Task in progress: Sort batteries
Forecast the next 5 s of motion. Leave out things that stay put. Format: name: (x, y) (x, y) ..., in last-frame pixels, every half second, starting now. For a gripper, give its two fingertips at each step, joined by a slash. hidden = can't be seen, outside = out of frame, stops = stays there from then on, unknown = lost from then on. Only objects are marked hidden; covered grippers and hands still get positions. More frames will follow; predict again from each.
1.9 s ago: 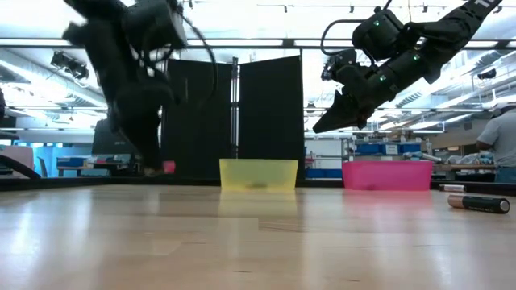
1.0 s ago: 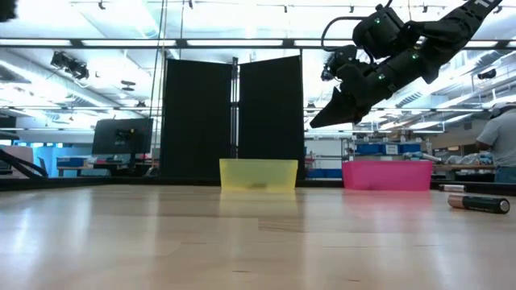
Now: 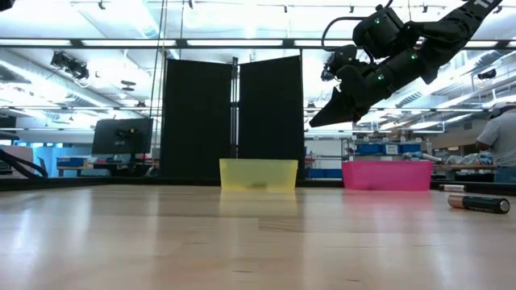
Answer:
robot's left gripper: outside outside outside (149, 88)/(149, 88) (202, 108)/(202, 108) (205, 106)/(205, 106) (205, 105)/(205, 105) (211, 97)/(211, 97) stops
robot's right gripper: (310, 125)/(310, 125) (310, 125)/(310, 125) (310, 125)/(310, 125) (341, 146)/(341, 146) (439, 158)/(439, 158) (456, 166)/(456, 166) (449, 171)/(451, 168) (440, 162)/(440, 161) (431, 171)/(430, 171) (454, 175)/(453, 175) (458, 183)/(458, 183)

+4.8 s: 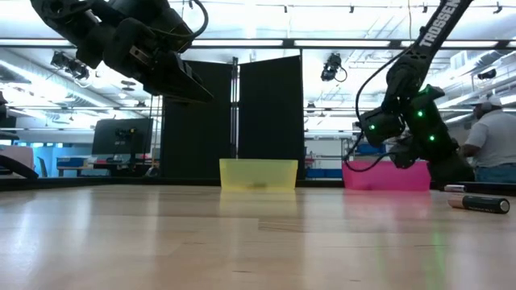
silver battery: (452, 188) (454, 188) (456, 188) (457, 188) (459, 188) (464, 189) (465, 189) (470, 190) (431, 192) (419, 185) (407, 178)
robot's right gripper: (453, 180)/(453, 180) (458, 188)/(458, 188) (449, 185)/(449, 185) (461, 182)/(461, 182) (461, 188)/(460, 188) (458, 184)/(458, 184) (468, 189)/(468, 189) (446, 184)/(446, 184) (428, 188)/(431, 187) (424, 193)/(429, 191) (420, 192)/(421, 191)

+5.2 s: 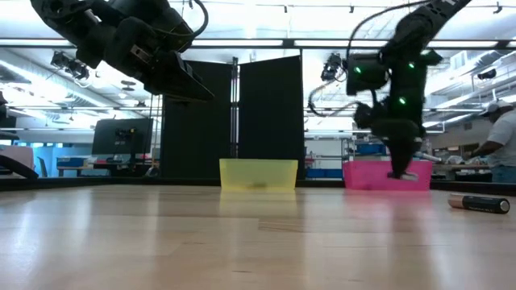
silver battery: (402, 176) (381, 151) (377, 171) (373, 180) (369, 185) stops
black and copper battery: (479, 204) (479, 204) (479, 204) (479, 204) (479, 204) (479, 204) (479, 204) (478, 204) (467, 203) (404, 188) (299, 151)
robot's left gripper: (211, 98)/(211, 97) (211, 98)/(211, 98) (211, 98)/(210, 98) (210, 100)/(210, 99) (212, 100)/(211, 99) (216, 99)/(216, 98) (213, 103)/(213, 103) (203, 120)/(202, 119) (203, 119)/(203, 118) (214, 103)/(214, 103) (212, 99)/(212, 98)
robot's right gripper: (401, 180)/(402, 180) (372, 140)/(375, 140) (374, 174)/(376, 174) (373, 179)/(379, 178) (361, 139)/(361, 139) (383, 142)/(383, 142) (457, 177)/(459, 178) (465, 185)/(481, 185) (470, 209)/(486, 206) (405, 190)/(408, 189) (293, 150)/(296, 151)

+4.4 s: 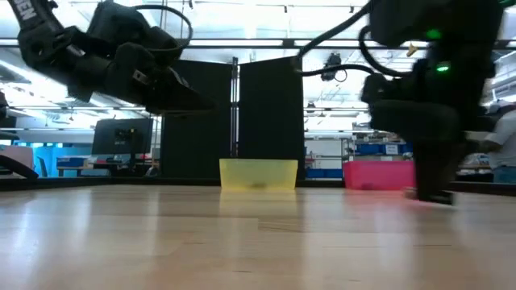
black and copper battery: (430, 196) (303, 155) (284, 137) (271, 154) (268, 175) (266, 183) (264, 185) (262, 185) stops
robot's left gripper: (217, 106)/(216, 106) (212, 99)/(212, 99) (213, 100)/(212, 100) (213, 101)/(213, 100) (213, 101)/(213, 101) (213, 102)/(212, 102) (212, 104)/(212, 103) (210, 108)/(210, 108) (212, 102)/(212, 102) (214, 95)/(214, 95) (215, 93)/(214, 93)
robot's right gripper: (429, 200)/(433, 198) (306, 156)/(309, 156) (279, 129)/(282, 130) (270, 152)/(272, 151) (273, 175)/(275, 175) (273, 176)/(275, 176) (269, 175)/(276, 175) (260, 140)/(260, 140) (257, 126)/(257, 126) (303, 108)/(303, 108) (357, 96)/(357, 96)

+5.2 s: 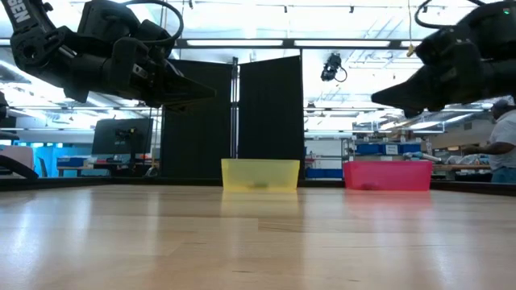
robot's left gripper: (214, 93)/(214, 93) (191, 85)/(191, 85) (160, 80)/(160, 80) (140, 80)/(140, 80) (139, 84)/(139, 84) (140, 85)/(140, 85) (140, 86)/(140, 85) (142, 75)/(141, 75) stops
robot's right gripper: (370, 99)/(370, 99) (382, 91)/(382, 91) (384, 91)/(384, 91) (395, 95)/(395, 95) (398, 85)/(398, 85) (396, 84)/(396, 84) (393, 88)/(393, 88) stops

